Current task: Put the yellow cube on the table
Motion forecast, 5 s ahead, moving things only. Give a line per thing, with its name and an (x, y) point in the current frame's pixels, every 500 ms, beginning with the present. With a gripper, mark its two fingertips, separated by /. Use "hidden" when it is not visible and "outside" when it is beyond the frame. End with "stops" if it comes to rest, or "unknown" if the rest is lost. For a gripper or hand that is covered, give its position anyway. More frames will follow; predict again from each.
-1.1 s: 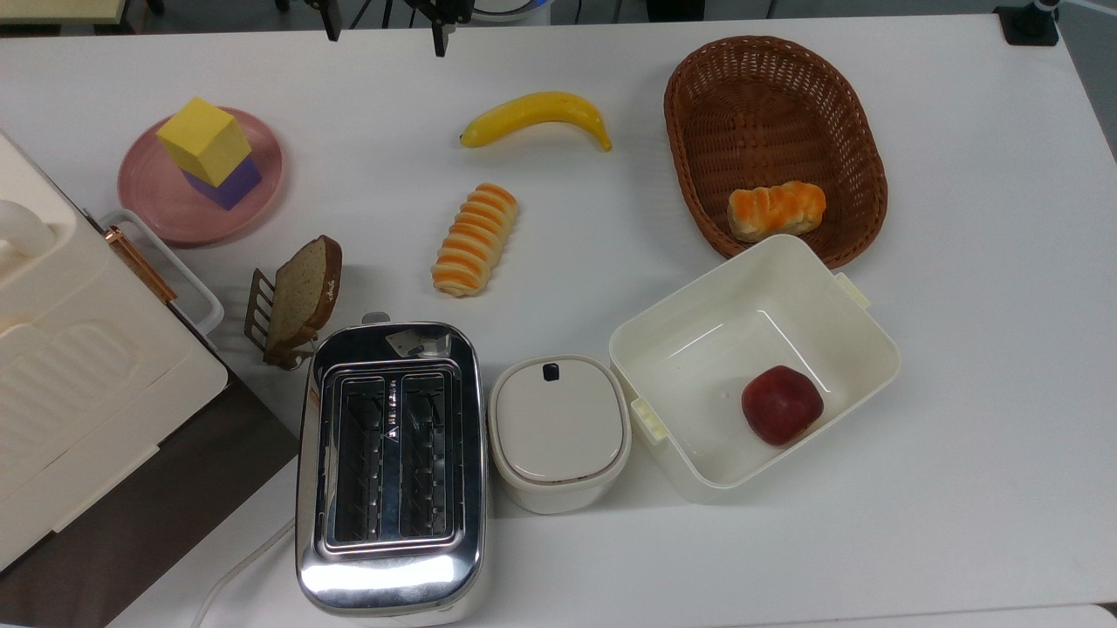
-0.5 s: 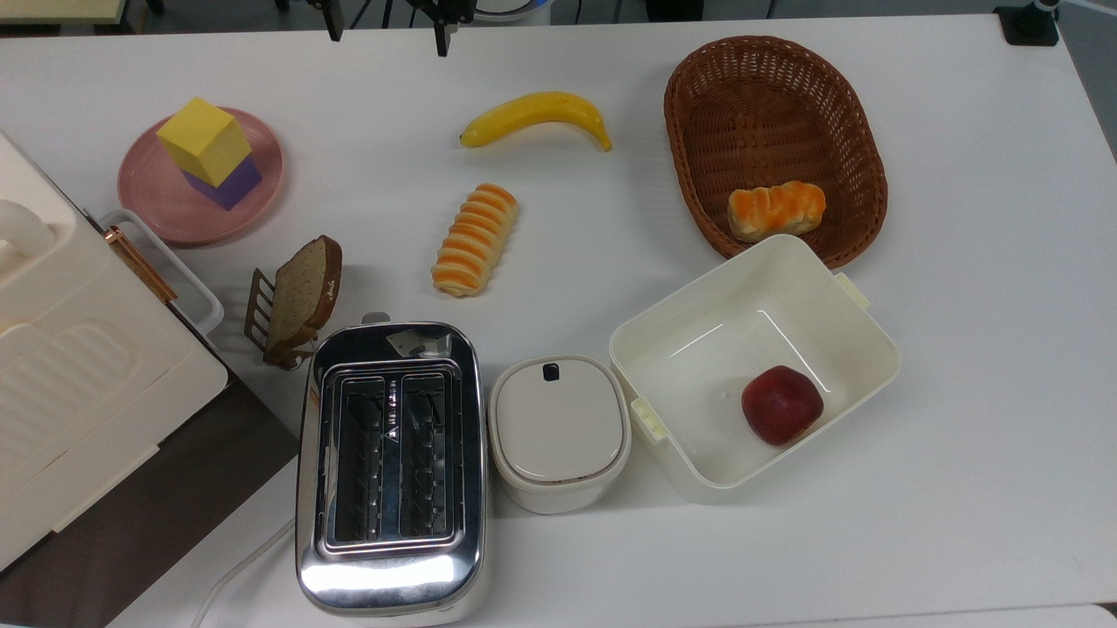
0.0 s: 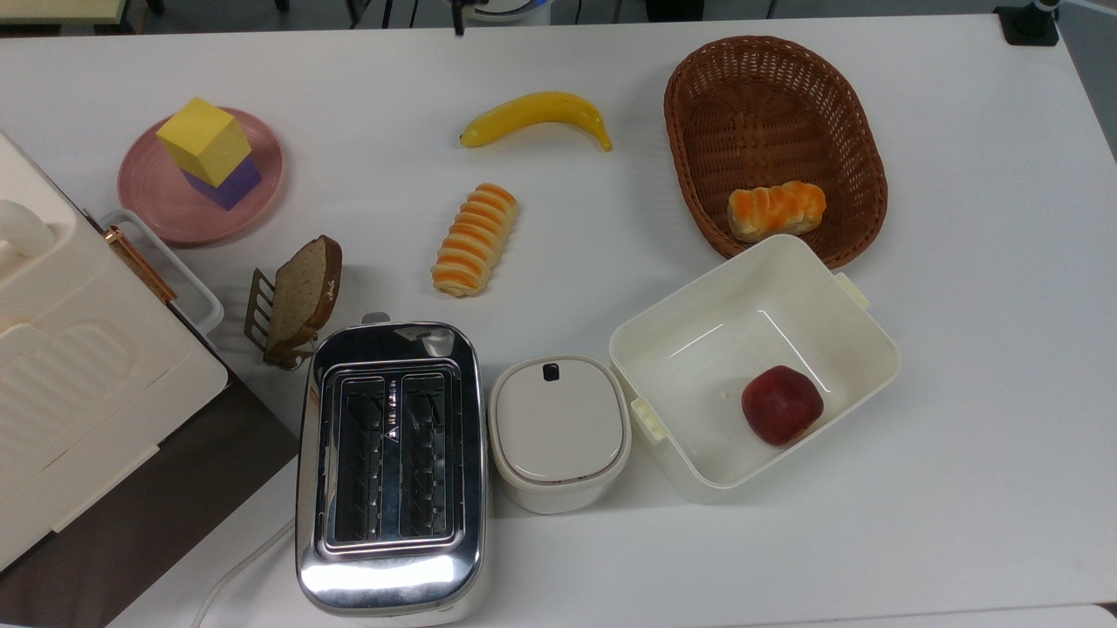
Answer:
gripper: (362, 15)/(455, 28) (384, 9)/(470, 22) (379, 40)/(459, 55) (337, 58)/(413, 78) (198, 60)/(252, 95) (143, 72)/(192, 112) (138, 97)/(189, 138) (149, 105)/(202, 145) (169, 125)/(225, 164) (178, 141)/(215, 166) (175, 135)/(211, 158)

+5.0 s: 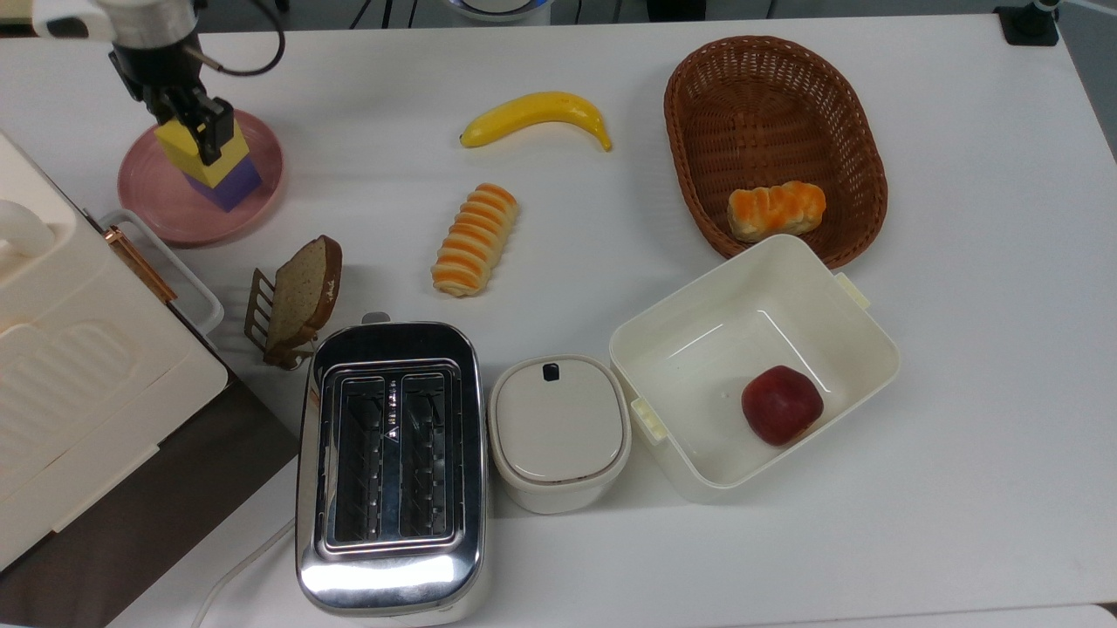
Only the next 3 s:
yellow cube: (202, 143) (316, 138) (350, 150) (351, 204) stops
gripper: (174, 137)/(209, 161) (284, 129)/(326, 147) (325, 147)/(366, 164) (306, 134)/(378, 165) (265, 122)/(330, 160) (168, 78)/(218, 125) (162, 14)/(231, 62)

